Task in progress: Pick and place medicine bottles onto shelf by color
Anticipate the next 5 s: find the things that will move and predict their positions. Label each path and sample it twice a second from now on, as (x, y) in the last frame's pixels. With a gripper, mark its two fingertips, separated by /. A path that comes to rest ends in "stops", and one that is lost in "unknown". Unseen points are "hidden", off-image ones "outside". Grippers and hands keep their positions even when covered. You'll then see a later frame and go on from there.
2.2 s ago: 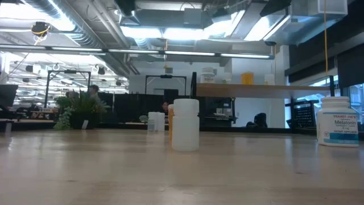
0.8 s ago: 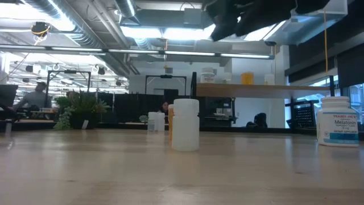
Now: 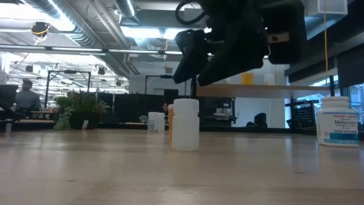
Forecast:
white plastic bottle: (185, 125) (185, 125) (186, 125) (186, 125) (186, 124) (185, 118) (194, 93) (227, 62) (260, 31) (276, 44) (280, 61)
robot's right gripper: (200, 75)/(176, 74) (193, 91)/(170, 86) (196, 104)/(173, 98) (194, 112)/(171, 104) (190, 110)/(175, 105) (188, 108)/(174, 104) (197, 64)/(183, 67) (230, 5)/(221, 11) (259, 3)/(256, 10) (265, 31)/(270, 34) (273, 54)/(280, 54)

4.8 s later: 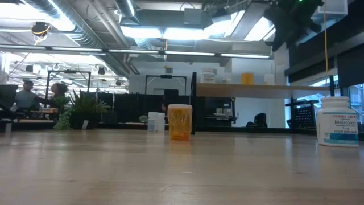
white plastic bottle: (281, 56) (278, 69) (277, 76) stops
robot's left gripper: outside outside outside outside outside outside outside outside outside (127, 5)/outside (124, 25)/(136, 21)
robot's right gripper: (273, 47)/(280, 48) (270, 61)/(277, 61) (268, 69)/(276, 69) (270, 70)/(278, 70) (266, 67)/(274, 66) (265, 47)/(272, 48) (277, 58)/(278, 59) (280, 62)/(280, 62) (281, 63)/(281, 63) (278, 48)/(278, 49) (271, 26)/(271, 26)

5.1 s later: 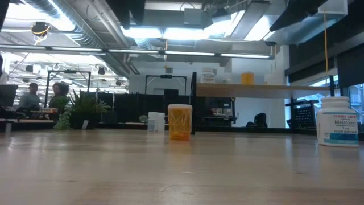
labeled white-capped bottle: (152, 122) (152, 122) (152, 122) (152, 122) (152, 122) (152, 122) (152, 122) (149, 122) (145, 121) (104, 124) (85, 125)
robot's left gripper: (128, 30)/(139, 26) (147, 58)/(158, 53) (151, 70)/(162, 66) (158, 89)/(166, 88) (158, 105)/(166, 106) (156, 110)/(163, 111) (156, 110)/(163, 111) (156, 113)/(163, 114) (150, 121)/(157, 123) (154, 119)/(161, 120) (156, 119)/(161, 120)
robot's right gripper: (270, 25)/(270, 25) (266, 15)/(266, 15) stops

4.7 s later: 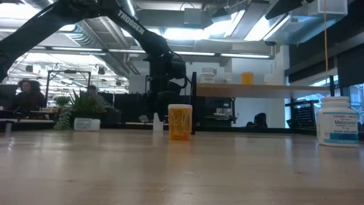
white plastic bottle: (158, 122) (158, 122) (154, 122) (155, 106) (153, 80) (155, 51) (146, 60) (133, 119) (141, 124) (146, 124) (147, 124)
robot's left gripper: (155, 119)/(161, 120) (156, 119)/(160, 120) (154, 119)/(157, 120) (153, 103)/(157, 104) (151, 78)/(154, 78) (157, 48)/(158, 46) (150, 62)/(143, 55) (139, 122)/(129, 120) (150, 123)/(142, 122) (152, 122)/(143, 120) (149, 120)/(139, 118)
robot's right gripper: (266, 13)/(266, 13) (266, 13)/(266, 13) (266, 13)/(266, 13) (266, 13)/(266, 13) (266, 13)/(266, 13) (269, 12)/(269, 12) (271, 9)/(271, 10) (279, 5)/(279, 5) stops

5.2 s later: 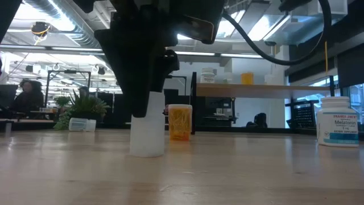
robot's left gripper: (151, 119)/(142, 118) (151, 119)/(142, 117) (161, 84)/(153, 75) (163, 32)/(158, 22) outside outside outside outside outside outside outside
robot's right gripper: (284, 1)/(282, 2) outside/(279, 4) outside/(278, 5) outside outside outside outside outside (166, 6)/(142, 13) (160, 25)/(135, 34) (136, 46)/(122, 51)

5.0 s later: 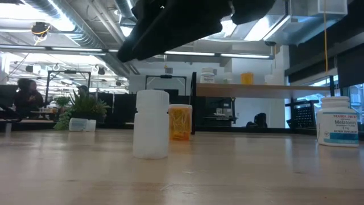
white plastic bottle: (151, 125) (151, 125) (151, 125) (151, 125) (150, 124) (149, 123) (157, 109) (185, 59) (214, 15) hidden hidden
robot's right gripper: (136, 46)/(122, 51) (135, 50)/(120, 53) (154, 66)/(133, 68) (156, 93)/(134, 90) (158, 110)/(140, 106) (153, 107)/(139, 104) (162, 89)/(146, 91) (193, 38)/(173, 47) outside/(201, 1) outside outside

